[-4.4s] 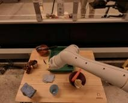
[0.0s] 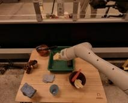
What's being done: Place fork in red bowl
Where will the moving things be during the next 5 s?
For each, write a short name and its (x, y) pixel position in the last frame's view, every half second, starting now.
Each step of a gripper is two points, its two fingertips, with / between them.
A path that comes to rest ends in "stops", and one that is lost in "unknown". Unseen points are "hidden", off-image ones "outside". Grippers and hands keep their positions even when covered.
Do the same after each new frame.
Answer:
black fork: (54, 55) (54, 54) (53, 53) (53, 52) (52, 52) (52, 51) (51, 50) (49, 49) (46, 49) stops
robot's right gripper: (56, 58)/(55, 58) (55, 57)/(54, 57) (55, 56)/(54, 56) (54, 55)/(53, 55) (54, 55)/(53, 55) (53, 54)/(52, 54) (52, 53)/(51, 53) (50, 52)/(49, 52) (48, 52)/(47, 52) (48, 52)/(47, 52) (48, 51)/(47, 51)

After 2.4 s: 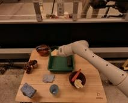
black fork: (52, 51) (51, 50) (49, 49) (47, 49) (46, 49) (46, 49) (45, 50) (45, 50) stops
robot's right gripper: (53, 54)/(52, 54) (52, 53)/(51, 53) (51, 52)/(50, 52) (48, 52)/(47, 52) (48, 52)/(47, 52) (48, 51)/(47, 51) (47, 52)/(46, 51) (47, 51)/(46, 51) (46, 51)/(45, 50) stops

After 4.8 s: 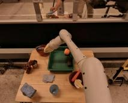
robot's right gripper: (45, 51)/(44, 51) (46, 52)/(45, 51) (46, 52)/(46, 51) (45, 52)/(44, 51) (45, 51)/(44, 51) (46, 51)/(45, 51) (46, 51)/(45, 51) (46, 51)/(45, 51) (46, 53)/(41, 49) (48, 54)/(39, 47) (48, 54)/(40, 47)

